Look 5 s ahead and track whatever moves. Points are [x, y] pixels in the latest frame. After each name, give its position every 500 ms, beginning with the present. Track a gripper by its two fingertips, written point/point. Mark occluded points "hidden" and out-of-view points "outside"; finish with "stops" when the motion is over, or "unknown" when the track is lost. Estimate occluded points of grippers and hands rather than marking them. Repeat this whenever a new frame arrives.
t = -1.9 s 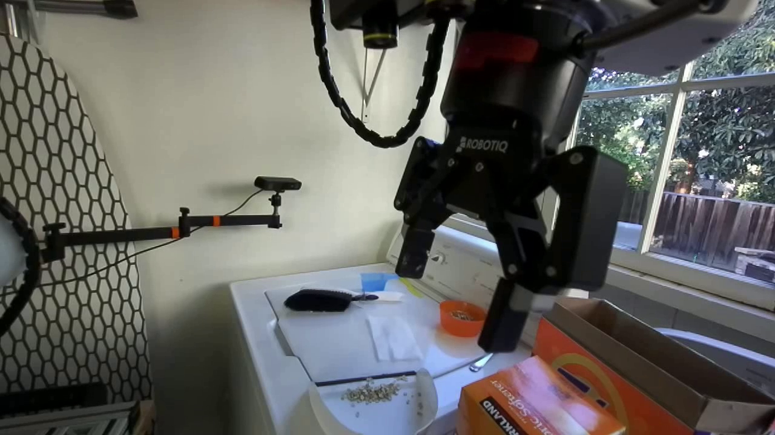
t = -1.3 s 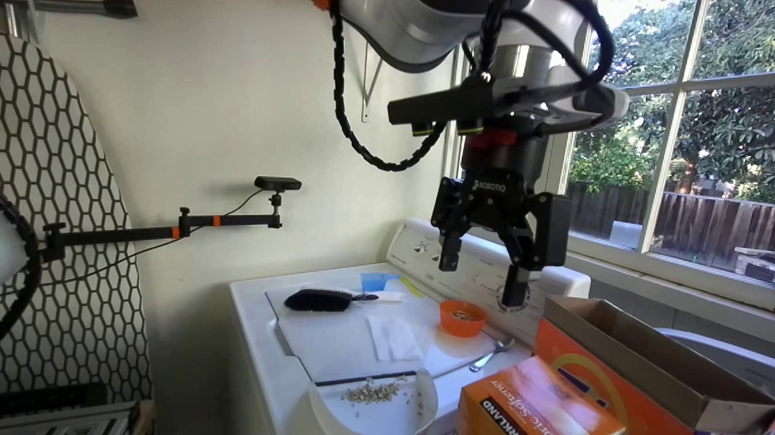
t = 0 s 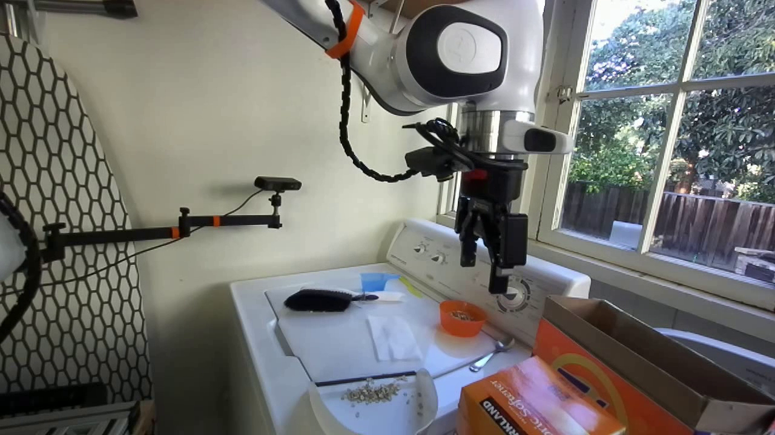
gripper: [498, 294]/[469, 270] [478, 289]/[461, 265] [465, 293]/[450, 270] [464, 292]/[452, 268] [452, 300]/[445, 275] [453, 313]/[445, 287] [455, 316]/[445, 291] [455, 323]/[443, 300] [460, 327]/[447, 304] [463, 328]/[453, 311] [457, 324]/[455, 320]

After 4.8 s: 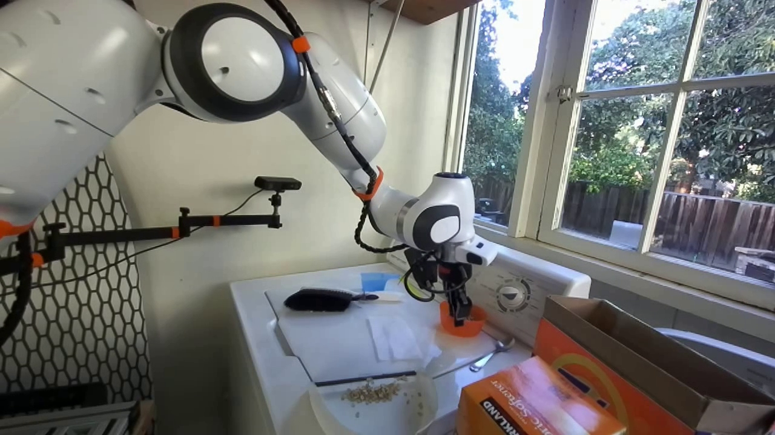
orange bowl: [463, 318] [443, 313] [430, 311] [420, 312] [404, 312] [392, 313] stops
gripper: [460, 326]/[454, 317] [454, 321]/[454, 320] [444, 318]/[443, 317] [437, 319]/[436, 318] [424, 319]/[423, 318] [408, 319]/[406, 318] [413, 305]/[400, 293] [417, 280]/[399, 257] [402, 267]/[393, 244] [405, 269]/[396, 248] [394, 280]/[398, 268]

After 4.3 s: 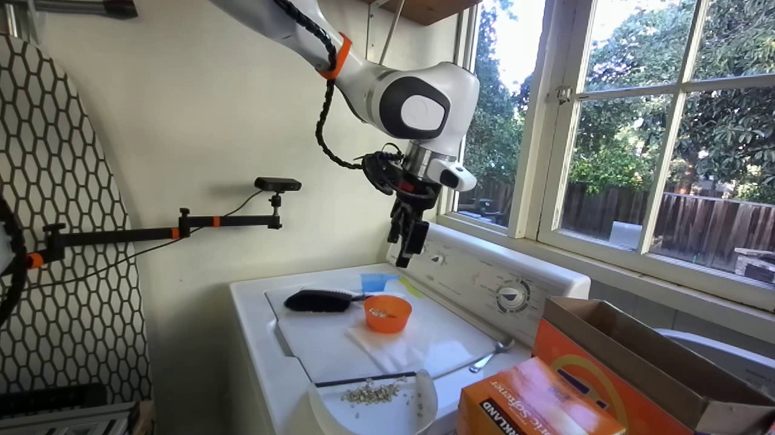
gripper: [402, 267]/[393, 245] [405, 275]/[401, 259] [380, 289]/[394, 279] [373, 316]/[405, 307] [379, 327]/[414, 315] [396, 340]/[430, 327] [418, 360]/[449, 341] [418, 380]/[452, 358] [413, 389]/[448, 368] [409, 397]/[444, 377] [410, 408]/[446, 390]

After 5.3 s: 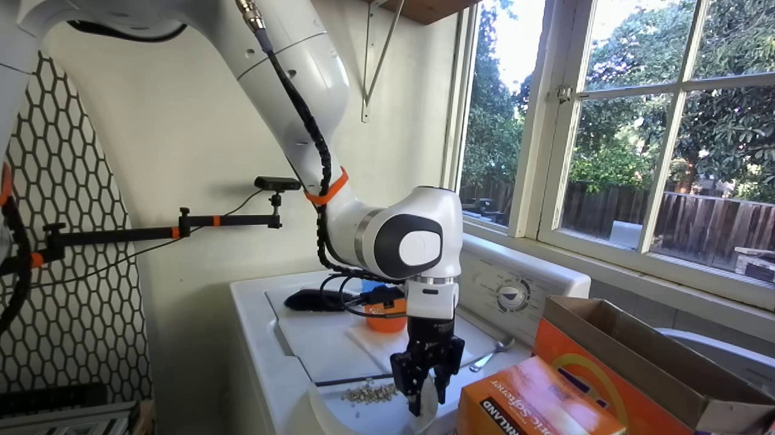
white dustpan: [375, 412] [381, 418] [386, 425] [383, 425] [373, 417] [374, 405] [384, 385] [398, 368] [410, 356] [422, 345] [421, 337]
Kirkland fabric softener box: [535, 411] [543, 410] [550, 409] [555, 407] [556, 407] [556, 407] [556, 407] [557, 406] [560, 402] stops
large orange detergent box: [642, 381] [643, 381] [644, 381] [644, 381] [644, 381] [644, 381] [644, 381] [646, 380] [653, 379] stops
gripper: [415, 413]/[439, 401] [421, 413]/[433, 407] [424, 410]/[429, 408] [421, 407]/[423, 406] [408, 401]/[410, 401] [408, 392]/[411, 392] [414, 366]/[417, 366] [428, 344]/[430, 344] [440, 328]/[442, 328] [446, 320]/[447, 319] [447, 320]/[448, 320]

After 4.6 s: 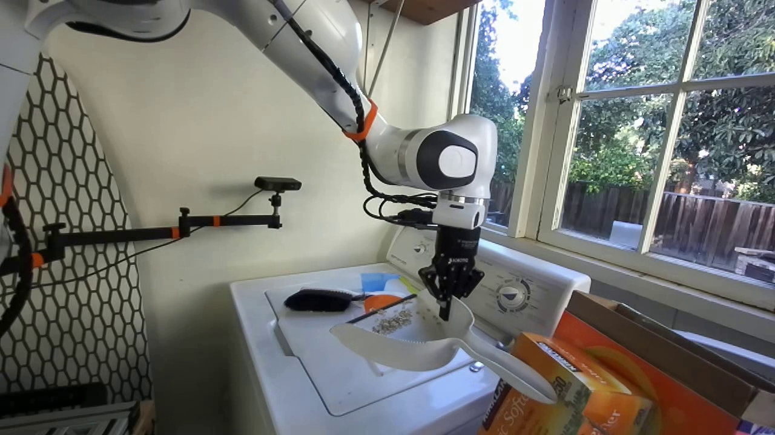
white dustpan: [424, 343] [420, 335] [417, 328] [412, 321] [409, 314] [413, 310] [423, 304] [433, 299] [441, 294] [443, 289] [441, 284]
large orange detergent box: [662, 377] [655, 379] [648, 382] stops
gripper: [446, 320]/[447, 320] [447, 320]/[449, 320] [448, 311]/[450, 311] [446, 305]/[448, 306] [445, 302]/[447, 302] [448, 297]/[450, 297] [455, 292]/[457, 292] [463, 284]/[464, 284] [469, 280]/[471, 279] [471, 273]/[473, 272] [467, 268]/[469, 267]

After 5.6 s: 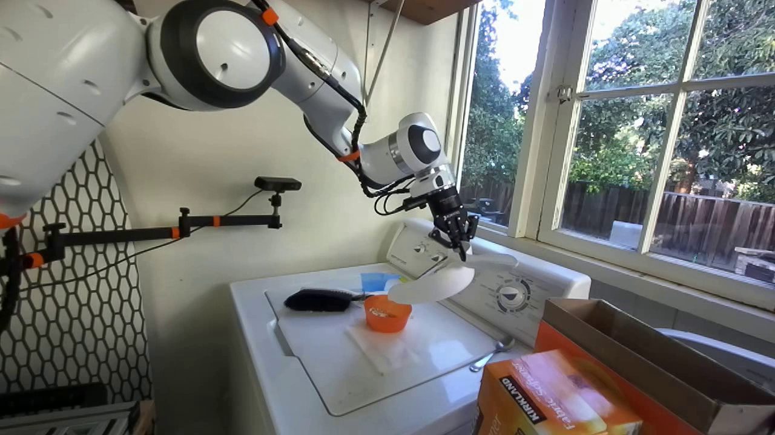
white dustpan: [442, 278] [444, 273] [442, 270] [440, 268] [436, 263] [434, 258] [433, 253] [433, 250] [432, 247] stops
gripper: [467, 261]/[469, 260] [467, 256]/[469, 255] [465, 252]/[467, 251] [463, 251]/[464, 250] [457, 248]/[458, 247] [454, 243]/[455, 242] [452, 237]/[453, 237] [451, 235]/[452, 234] [449, 233]/[450, 232] stops

